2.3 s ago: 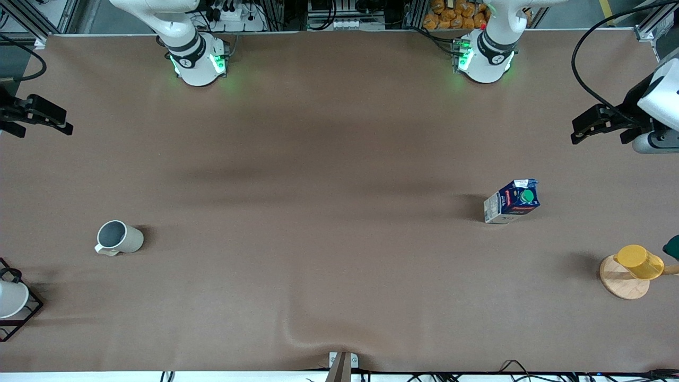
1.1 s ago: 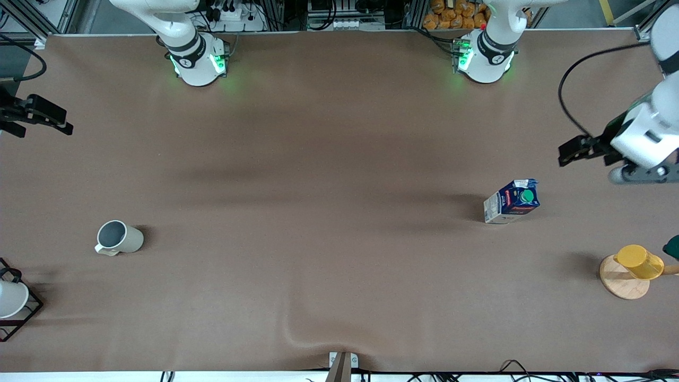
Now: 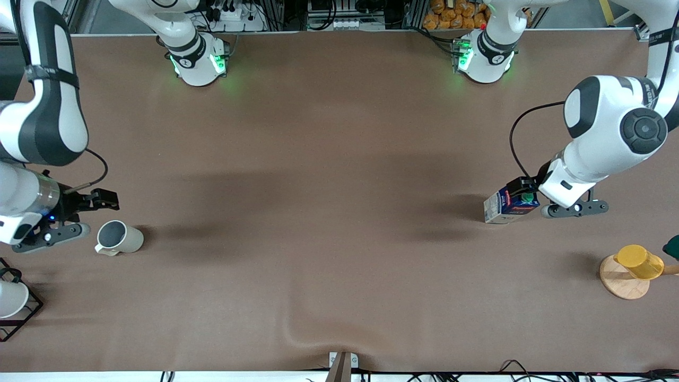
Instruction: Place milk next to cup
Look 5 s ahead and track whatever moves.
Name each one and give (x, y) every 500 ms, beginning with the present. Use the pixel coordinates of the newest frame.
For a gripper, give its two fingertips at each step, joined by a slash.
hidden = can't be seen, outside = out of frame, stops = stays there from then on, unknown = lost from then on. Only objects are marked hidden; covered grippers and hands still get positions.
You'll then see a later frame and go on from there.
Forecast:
grey cup: (119, 238) (119, 238) (119, 238) (119, 238) (118, 237) (139, 239) (167, 241) (212, 242) (279, 236) (324, 220) (331, 219)
blue and white milk carton: (511, 201) (511, 201) (511, 201) (511, 201) (512, 199) (515, 195) (520, 190) (523, 185) (526, 181) (525, 178) (521, 176)
robot's left gripper: (512, 195)/(545, 192) (509, 199)/(541, 197) (509, 200)/(540, 197) (509, 199)/(533, 197) (512, 194)/(527, 193) (516, 194)/(530, 193) (522, 185)/(538, 184) (528, 176)/(545, 175) (529, 173)/(545, 173) (528, 169)/(545, 169) (526, 168)/(543, 167)
robot's right gripper: (80, 218)/(116, 207) (104, 228)/(135, 216) (111, 224)/(141, 213) (115, 230)/(143, 219) (128, 229)/(135, 226) (123, 234)/(124, 233) (144, 235)/(145, 234) (227, 223)/(228, 222) (281, 230)/(283, 229) (334, 208)/(335, 207) (341, 206)/(342, 205)

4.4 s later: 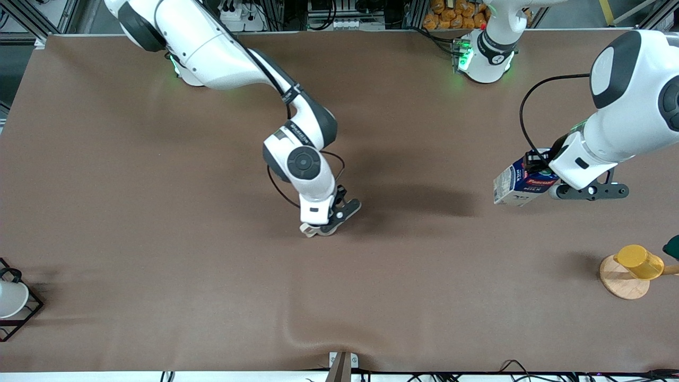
blue and white milk carton: (526, 178) (522, 176) (513, 173) (486, 164) (442, 158) (407, 166) (373, 175) (346, 182) (341, 185) stops
robot's left gripper: (529, 170)/(545, 170) (527, 168)/(544, 168) (519, 165)/(535, 164) (485, 154)/(501, 153) (435, 146)/(450, 144) (370, 150)/(385, 149) (347, 165)/(361, 164) (338, 172)/(351, 171) (335, 176)/(349, 175) (332, 176)/(347, 174) (326, 173)/(345, 171)
robot's right gripper: (330, 211)/(331, 210) (342, 206)/(343, 205) (337, 211)/(347, 202) (318, 216)/(342, 196) (216, 225)/(249, 211) (135, 193)/(174, 184) (83, 163)/(125, 159) (62, 147)/(104, 148) (64, 139)/(103, 141) (46, 136)/(86, 138) (29, 135)/(70, 137)

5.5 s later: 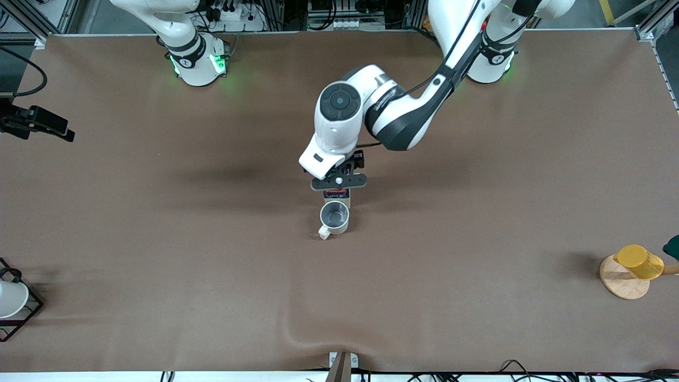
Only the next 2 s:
robot's left gripper: (316, 173)/(348, 170) (387, 175)/(424, 166) (501, 173)/(541, 161) (543, 147)/(585, 138) (554, 139)/(598, 135)

